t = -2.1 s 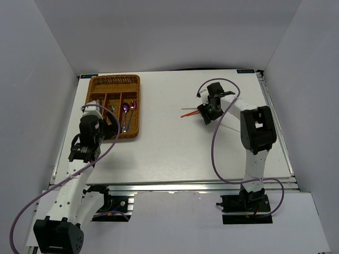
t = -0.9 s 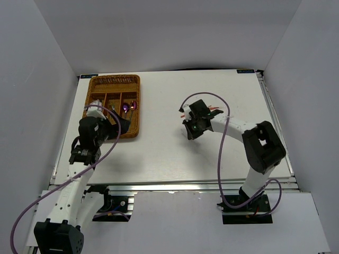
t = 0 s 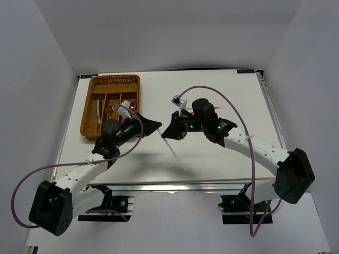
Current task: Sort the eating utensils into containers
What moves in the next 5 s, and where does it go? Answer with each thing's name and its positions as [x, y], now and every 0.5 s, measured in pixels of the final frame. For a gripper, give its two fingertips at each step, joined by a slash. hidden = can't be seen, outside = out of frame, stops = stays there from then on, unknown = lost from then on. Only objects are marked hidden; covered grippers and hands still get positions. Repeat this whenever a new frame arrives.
white chopstick: [171, 149] [166, 138] [114, 90] [110, 79] [116, 81] hidden hidden hidden hidden hidden hidden
robot's left gripper: [156, 125]/[161, 123] [157, 113]/[157, 113] [94, 81]/[94, 81] [89, 72]/[89, 72] [99, 76]/[100, 69] [93, 84]/[97, 70] [98, 93]/[113, 83] [95, 127]/[112, 120] [99, 127]/[117, 121] stops
robot's right gripper: [162, 135]/[162, 135] [158, 131]/[168, 126] [188, 123]/[202, 119] [187, 133]/[200, 129] [186, 133]/[198, 128] [190, 126]/[205, 124] [193, 103]/[207, 108] [203, 111]/[212, 116] [207, 107]/[213, 111] [210, 109]/[217, 113] [210, 110]/[216, 114]

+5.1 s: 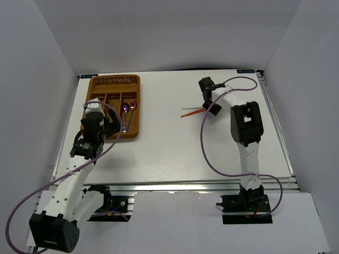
orange chopstick: [203, 111] [203, 111] [203, 111] [203, 111] [204, 111] [206, 112] [211, 119] [204, 131] [180, 140] [159, 138] [144, 121]
robot's left gripper: [101, 127]/[118, 122] [102, 128]/[119, 122] [102, 128]/[119, 122] [103, 128]/[120, 123] [103, 128]/[120, 123] [103, 128]/[120, 123] [103, 128]/[120, 123] [126, 126]/[139, 121] [144, 124]/[153, 117] [148, 126]/[153, 121] [135, 107]/[135, 107]
robot's right gripper: [210, 110]/[216, 114] [209, 110]/[215, 114] [208, 110]/[214, 114] [208, 108]/[214, 112] [207, 108]/[213, 112] [209, 110]/[213, 112] [216, 117]/[216, 117] [210, 129]/[210, 129] [174, 136]/[174, 136] [154, 131]/[154, 131] [162, 127]/[173, 123]

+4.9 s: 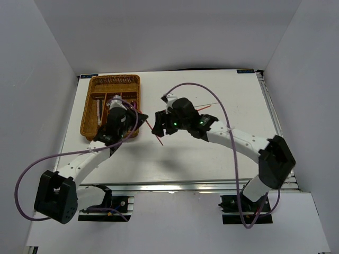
orange chopstick: [153, 131] [114, 90] [108, 83] [113, 85] stops
orange chopstick: [196, 111] [196, 111] [196, 111] [196, 111] [196, 111] [196, 111] [196, 111] [198, 113] [210, 126] [191, 136] [163, 137]
robot's left gripper: [146, 116]/[146, 116] [103, 84]/[103, 84] [101, 81]/[101, 77] [102, 88]/[103, 76] [101, 84]/[113, 72] [93, 120]/[110, 112] [96, 128]/[112, 120] [96, 128]/[113, 121] [100, 127]/[116, 121] [138, 130]/[147, 124] [155, 130]/[162, 125]
robot's right gripper: [152, 130]/[162, 126] [181, 126]/[195, 123] [185, 137]/[199, 134] [188, 129]/[204, 128] [190, 102]/[201, 108] [192, 112]/[199, 116] [192, 111]/[199, 115] [196, 114]/[198, 115] [210, 130]/[210, 130] [191, 139]/[191, 139] [164, 139]/[164, 139]

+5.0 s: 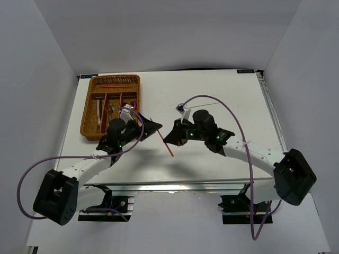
orange chopstick: [162, 137] [157, 130] [118, 86] [113, 83] [115, 89] stops
white chopstick: [201, 105] [201, 105] [201, 105] [201, 105] [201, 105] [201, 105] [201, 105] [201, 105] [201, 105] [202, 106] [208, 111]
robot's left gripper: [155, 130]/[162, 125] [156, 118]/[156, 118] [105, 78]/[105, 78] [103, 80]/[104, 72] [103, 87]/[106, 73] [112, 103]/[126, 94] [100, 130]/[117, 123] stops
robot's right gripper: [164, 139]/[164, 139] [164, 137]/[168, 135] [190, 129]/[199, 129] [193, 132]/[203, 132] [192, 126]/[208, 128] [189, 89]/[200, 98] [195, 108]/[204, 114] [197, 109]/[206, 116] [192, 102]/[201, 109] [197, 106]/[203, 110] [205, 115]/[207, 115]

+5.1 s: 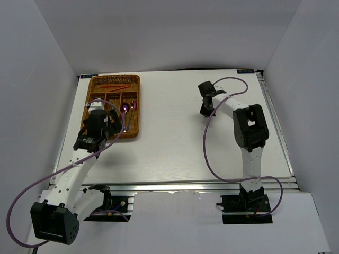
white chopstick: [209, 112] [205, 126] [191, 143] [176, 140] [164, 137] [122, 91] [120, 90] [117, 89] hidden hidden hidden
robot's left gripper: [102, 130]/[119, 124] [113, 132]/[128, 125] [144, 136]/[152, 128] [165, 138]/[172, 132] [172, 128]/[172, 128] [113, 77]/[113, 77] [107, 81]/[108, 77] [104, 84]/[106, 71] [99, 86]/[105, 72] [82, 85]/[100, 74] [69, 132]/[89, 122]
robot's right gripper: [207, 117]/[207, 117] [204, 130]/[204, 130] [194, 146]/[194, 146] [177, 144]/[177, 144] [170, 142]/[174, 140] [192, 133]/[204, 134] [193, 137]/[204, 136] [195, 138]/[206, 137] [197, 137]/[209, 136] [219, 120]/[238, 121] [240, 131]/[261, 132]

